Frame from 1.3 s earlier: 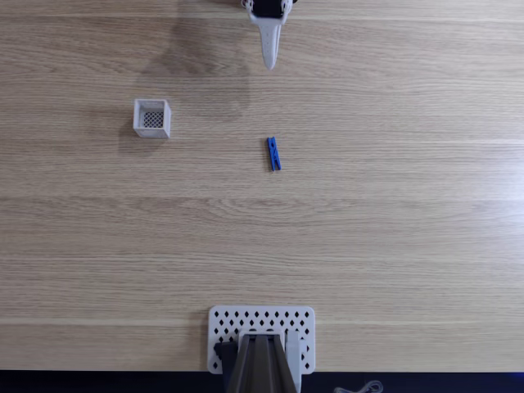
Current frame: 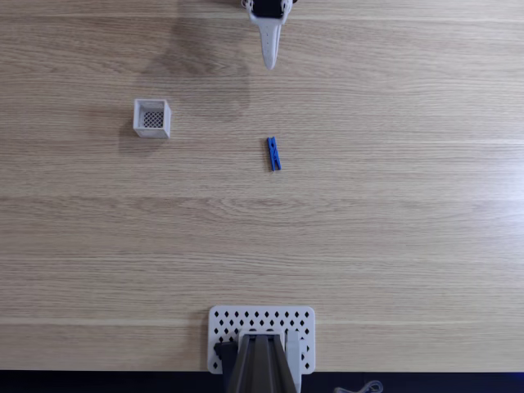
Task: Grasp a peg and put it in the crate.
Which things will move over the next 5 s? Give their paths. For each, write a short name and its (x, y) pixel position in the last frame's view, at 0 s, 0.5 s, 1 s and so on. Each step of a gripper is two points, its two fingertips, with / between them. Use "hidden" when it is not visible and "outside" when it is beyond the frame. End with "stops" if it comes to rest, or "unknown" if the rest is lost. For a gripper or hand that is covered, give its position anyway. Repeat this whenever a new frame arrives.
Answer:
gripper: (271, 68)/(271, 69) (271, 68)/(271, 69) (257, 102)/(258, 103) (265, 115)/(267, 115) (278, 139)/(280, 139) (266, 130)/(268, 130) (268, 134)/(269, 134) (268, 138)/(270, 138) (268, 140)/(286, 140) (261, 149)/(282, 150) (256, 146)/(275, 148)

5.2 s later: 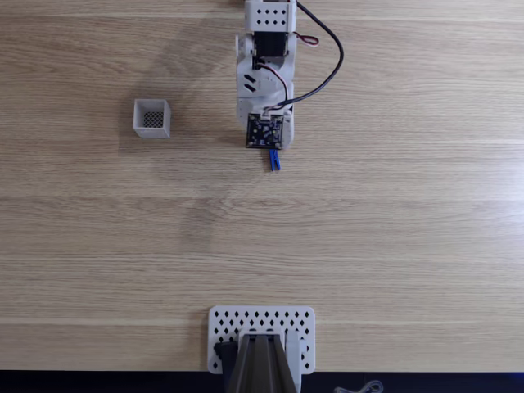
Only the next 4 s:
blue clothes peg: (273, 154) (234, 150) (194, 147) (155, 143) (127, 117) (139, 114) (161, 113) stops
gripper: (261, 146)/(281, 147) (269, 144)/(273, 145) (236, 148)/(240, 149) (165, 138)/(169, 140) (136, 113)/(139, 115) (143, 110)/(146, 112) (148, 111)/(162, 122) (168, 106)/(168, 106) (266, 69)/(266, 69)

